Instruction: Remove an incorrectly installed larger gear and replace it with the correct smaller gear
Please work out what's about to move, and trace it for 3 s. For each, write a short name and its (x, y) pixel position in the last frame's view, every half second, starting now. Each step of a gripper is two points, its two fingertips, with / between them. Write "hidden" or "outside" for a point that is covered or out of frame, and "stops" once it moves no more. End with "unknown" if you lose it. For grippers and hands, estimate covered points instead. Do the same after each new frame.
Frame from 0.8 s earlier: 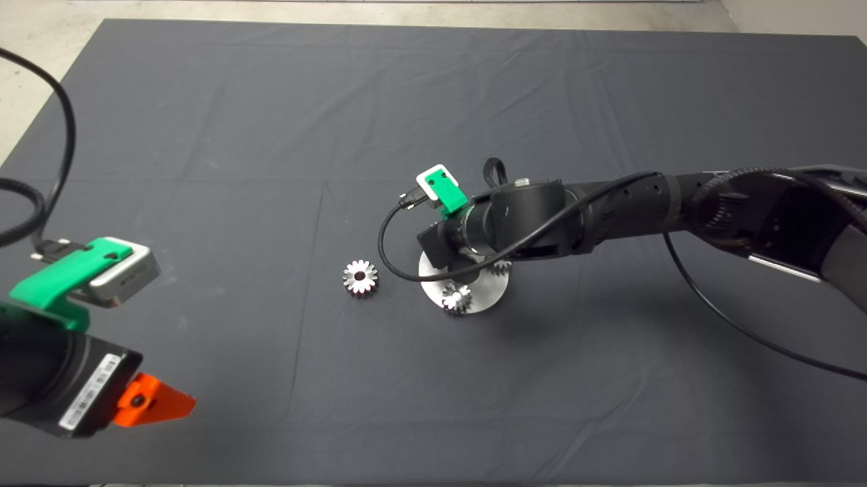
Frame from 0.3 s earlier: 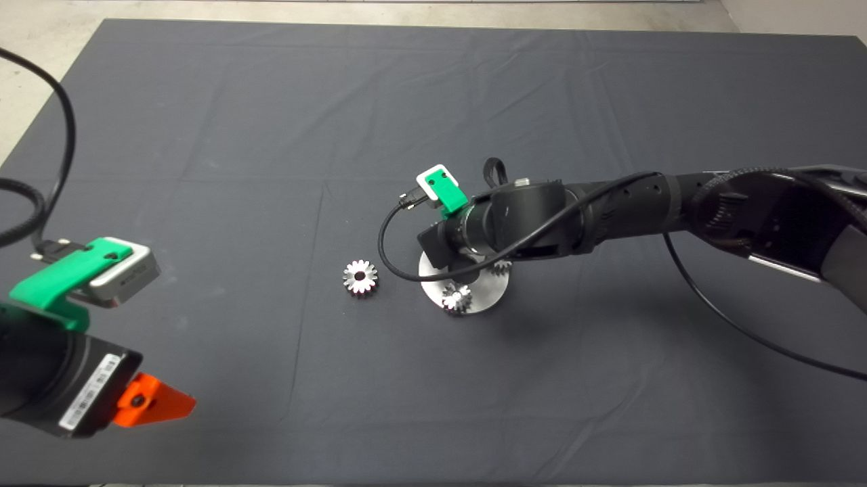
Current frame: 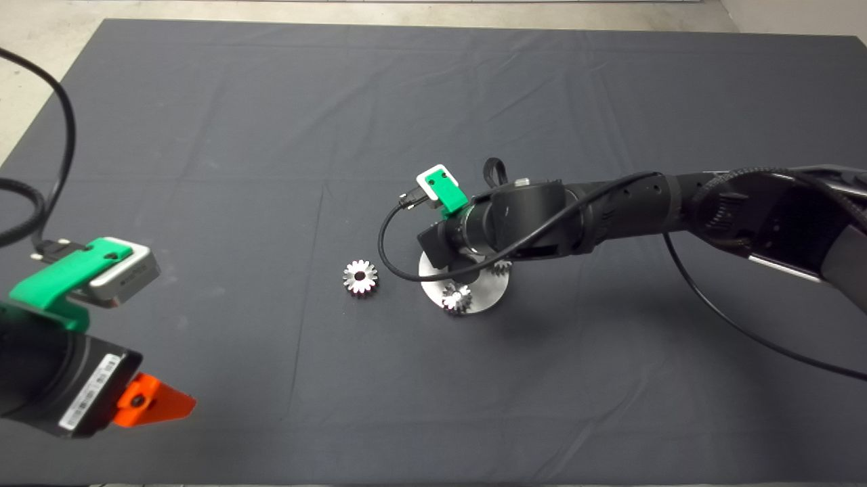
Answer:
robot's left gripper: (80, 382)/(177, 407) (80, 382)/(177, 407) (80, 383)/(177, 409) (116, 384)/(204, 412) (140, 378)/(223, 414) (154, 367)/(237, 401) (172, 372)/(251, 413)
robot's right gripper: (433, 247)/(451, 236) (433, 248)/(454, 235) (427, 252)/(455, 232) (560, 259)/(599, 236) (664, 352)/(715, 319) (667, 359)/(724, 321) (660, 356)/(722, 315)

